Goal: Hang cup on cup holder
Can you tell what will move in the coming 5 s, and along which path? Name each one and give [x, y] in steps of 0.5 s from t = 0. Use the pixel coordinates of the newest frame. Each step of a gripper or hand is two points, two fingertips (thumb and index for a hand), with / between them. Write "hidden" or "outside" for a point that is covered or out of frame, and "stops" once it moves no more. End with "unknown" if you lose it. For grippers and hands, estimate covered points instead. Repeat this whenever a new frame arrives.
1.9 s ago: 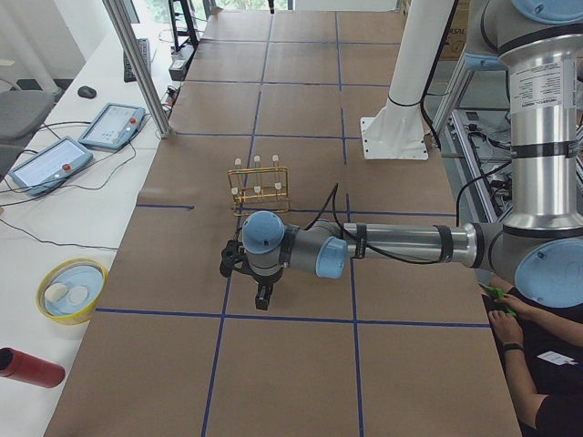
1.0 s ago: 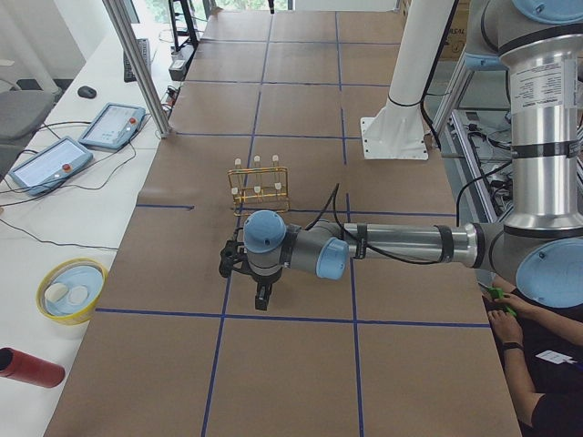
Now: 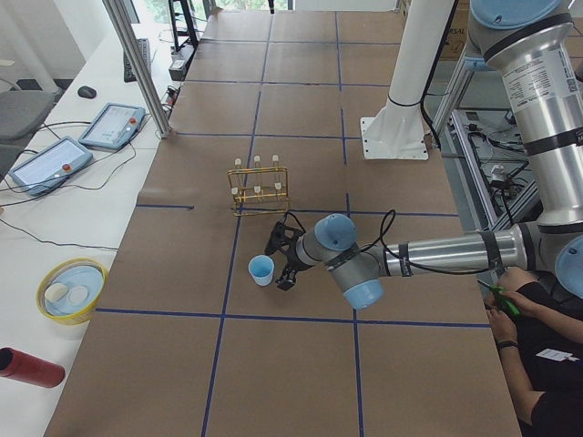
human hand on the right: [500, 292]/[496, 298] [499, 293]/[496, 299] [500, 293]/[497, 299] [500, 294]/[497, 299] [502, 295]/[500, 300] [505, 296]/[503, 302] [508, 297]/[506, 304] stops
robot's left gripper: [278, 282]/[288, 255] [296, 280]/[303, 252] [300, 286]/[301, 258] [296, 288]/[298, 261] [292, 293]/[294, 266] [288, 289]/[290, 264] [283, 285]/[286, 262] [278, 285]/[279, 260] [270, 283]/[271, 259] [266, 284]/[266, 261] [262, 284]/[262, 261]

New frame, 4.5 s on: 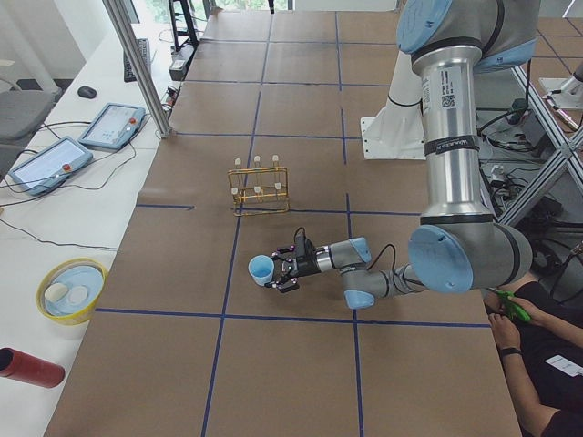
light blue cup: [261, 270] [261, 270] [261, 270] [257, 259] [250, 241] [244, 223] [244, 217] [244, 211] [248, 205] [258, 200] [263, 194]
human hand on the left: [505, 316]/[495, 313] [509, 308]/[495, 307] [513, 300]/[495, 300] [513, 296]/[494, 296] [510, 296]/[493, 296] [507, 295]/[493, 295] [510, 298]/[497, 298] [513, 301]/[500, 300] [515, 304]/[503, 302] stops
robot's left gripper: [266, 284]/[266, 261] [262, 284]/[262, 261] [259, 283]/[259, 261] [253, 279]/[253, 261] [240, 255]/[243, 240] [237, 229]/[242, 219] [235, 213]/[241, 209] [235, 210]/[240, 212] [241, 203]/[245, 209] [253, 195]/[256, 206] [259, 188]/[262, 204]

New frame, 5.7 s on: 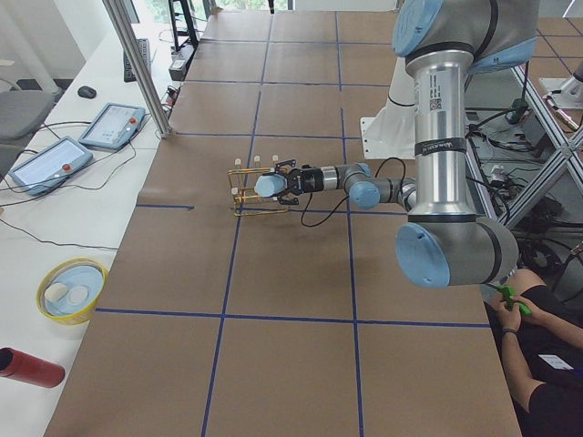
human hand on the left: [516, 305]/[504, 302] [516, 305]/[504, 302] [516, 305]/[504, 302] [516, 305]/[504, 302] [516, 305]/[504, 302] [512, 289]/[507, 280] [507, 263]/[513, 246] [515, 301]/[511, 295] [517, 311]/[509, 311] stops
robot's left gripper: [262, 177]/[264, 196] [263, 172]/[265, 191] [264, 172]/[266, 190] [265, 174]/[267, 192] [267, 174]/[269, 191] [269, 174]/[271, 191] [270, 174]/[272, 191] [273, 175]/[274, 192] [275, 177]/[276, 193] stops

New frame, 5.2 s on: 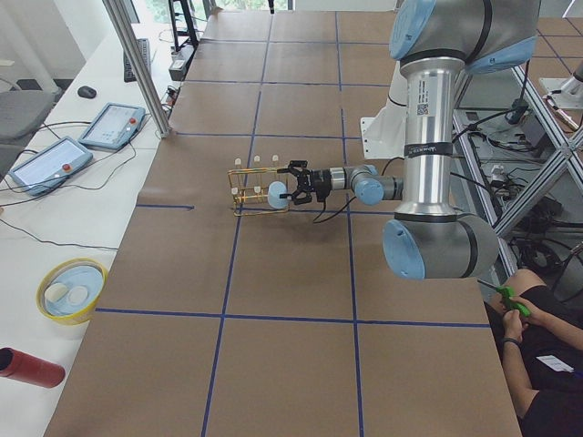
robot's left gripper: [277, 173]/[280, 196] [277, 167]/[280, 191] [277, 167]/[280, 194] [271, 178]/[274, 207] [268, 204]/[271, 217] [272, 228]/[275, 220] [268, 233]/[277, 217] [267, 250]/[280, 229] [272, 261]/[282, 236] [262, 274]/[272, 246] [255, 293]/[265, 265]

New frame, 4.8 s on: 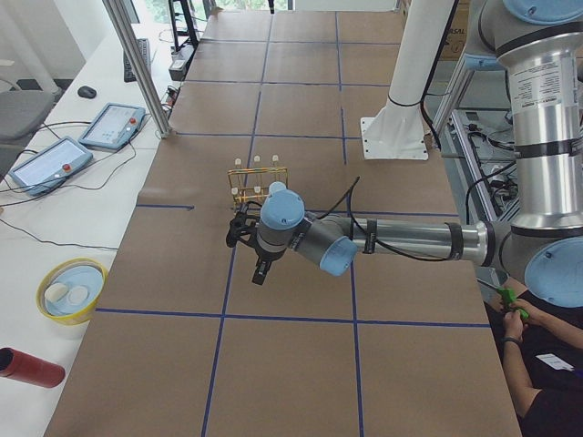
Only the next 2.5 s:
human hand on the right: [509, 303]/[514, 309] [509, 303]/[513, 309] [508, 303]/[513, 309] [516, 304]/[518, 310] [525, 305]/[524, 311] [531, 306]/[528, 312]
robot's left gripper: [256, 284]/[267, 256] [255, 298]/[265, 269] [248, 299]/[259, 269] [248, 299]/[260, 269] [246, 298]/[258, 268] [239, 288]/[251, 258]

